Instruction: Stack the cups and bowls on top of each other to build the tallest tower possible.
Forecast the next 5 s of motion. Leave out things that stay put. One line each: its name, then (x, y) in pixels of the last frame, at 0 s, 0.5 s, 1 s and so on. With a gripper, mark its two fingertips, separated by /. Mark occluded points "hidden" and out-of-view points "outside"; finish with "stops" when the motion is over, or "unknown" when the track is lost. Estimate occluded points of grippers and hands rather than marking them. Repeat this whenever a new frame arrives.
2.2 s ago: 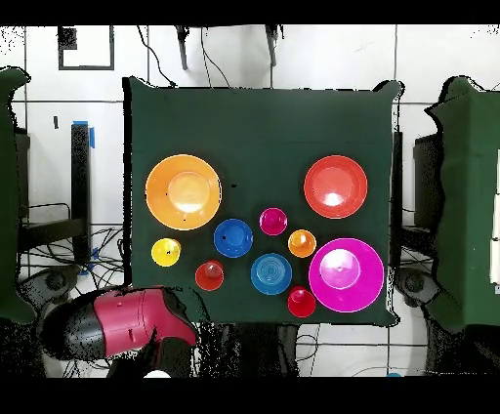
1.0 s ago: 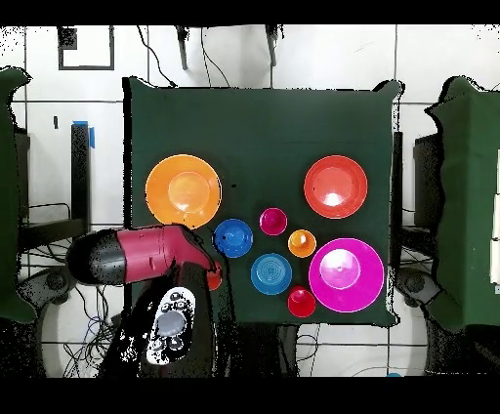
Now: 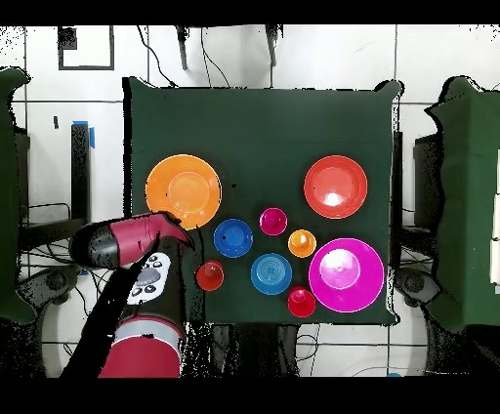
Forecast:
large orange bowl: (184, 192) (185, 188) (187, 183) (189, 177) (189, 173) (189, 171) (190, 170) (190, 170) (190, 170) (190, 171) (192, 174)
gripper: (150, 233)/(164, 232) (155, 225)/(170, 225) (158, 219)/(172, 219) (158, 211)/(172, 211) (156, 207)/(170, 207) (151, 202)/(166, 202) (157, 192)/(173, 194) (173, 187)/(189, 189) (186, 189)/(201, 191) (192, 195)/(206, 196) (192, 199)/(206, 201)

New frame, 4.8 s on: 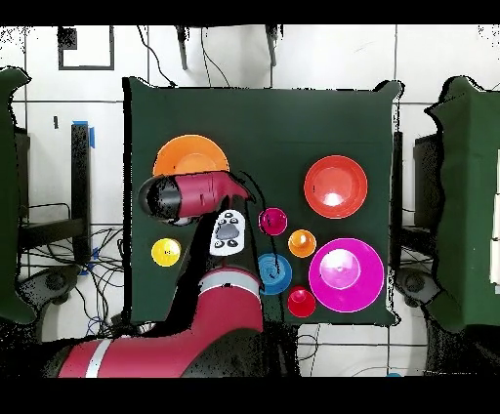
large orange bowl: (191, 173) (194, 175) (193, 175) (193, 172) (195, 171) (204, 170) (220, 166) (236, 161) (245, 157) stops
gripper: (193, 198)/(207, 199) (191, 200)/(205, 201) (191, 195)/(205, 197) (194, 181)/(207, 182) (196, 173)/(210, 174) (205, 172)/(219, 173) (221, 167)/(235, 168) (237, 162)/(250, 163) (244, 158)/(257, 159) stops

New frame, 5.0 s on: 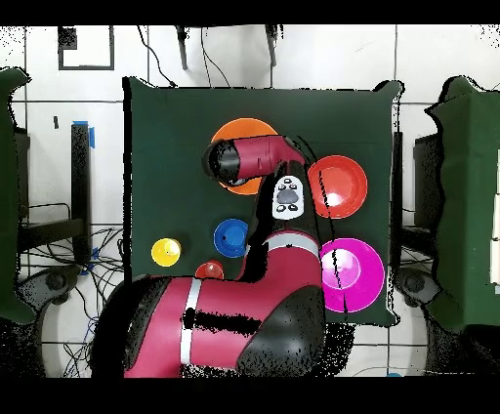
large orange bowl: (246, 156) (246, 156) (248, 154) (248, 154) (249, 154) (249, 153) (249, 150) (250, 144) (250, 141) (249, 144) (249, 145)
gripper: (244, 157)/(257, 159) (244, 157)/(258, 158) (245, 155)/(259, 157) (246, 155)/(260, 156) (246, 154)/(260, 156) (246, 154)/(260, 155) (246, 151)/(260, 152) (247, 145)/(261, 146) (248, 142)/(262, 143) (246, 148)/(260, 149) (244, 155)/(258, 156)

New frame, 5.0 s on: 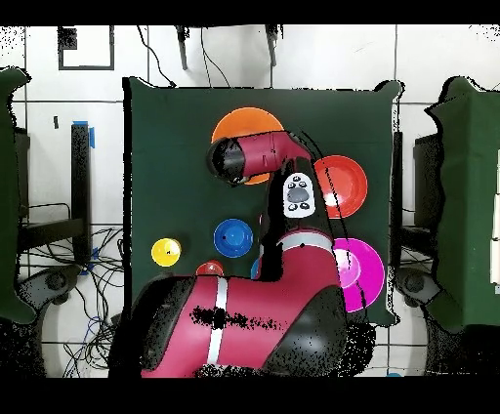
gripper: (244, 156)/(258, 157) (244, 158)/(258, 159) (242, 155)/(257, 156) (236, 166)/(251, 167) (225, 191)/(241, 191) (217, 214)/(233, 213) (211, 224)/(226, 223) (216, 231)/(230, 230) (233, 231)/(248, 230) (244, 228)/(258, 227) (247, 229)/(261, 228)

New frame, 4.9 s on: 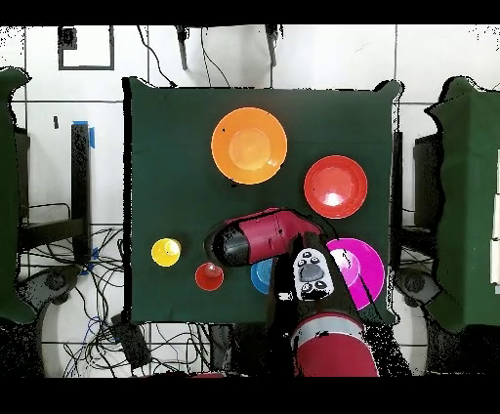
gripper: (246, 229)/(261, 228) (247, 227)/(262, 226) (253, 225)/(267, 224) (252, 224)/(267, 224) (246, 225)/(260, 224) (247, 230)/(261, 228) (250, 231)/(263, 228) (257, 228)/(259, 227) (257, 223)/(258, 223) (259, 219)/(259, 219) (255, 216)/(255, 216)

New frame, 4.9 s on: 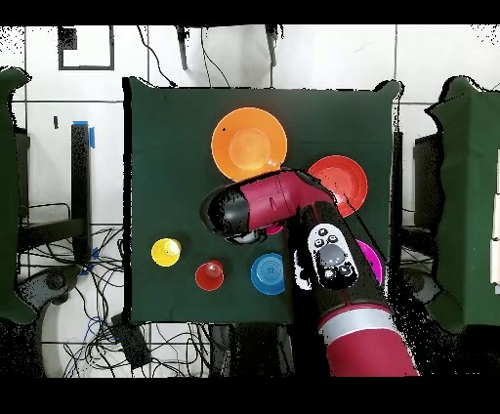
magenta cup: (273, 221) (271, 219) hidden hidden hidden hidden (289, 220) stops
gripper: (256, 217)/(256, 217) (249, 215)/(249, 215) (237, 214)/(252, 212) (241, 211)/(241, 211) (244, 211)/(244, 211) (236, 211)/(251, 209) (244, 211)/(259, 209) (263, 207)/(278, 207) (275, 202)/(290, 201) (286, 193)/(302, 191) (294, 190)/(309, 187)

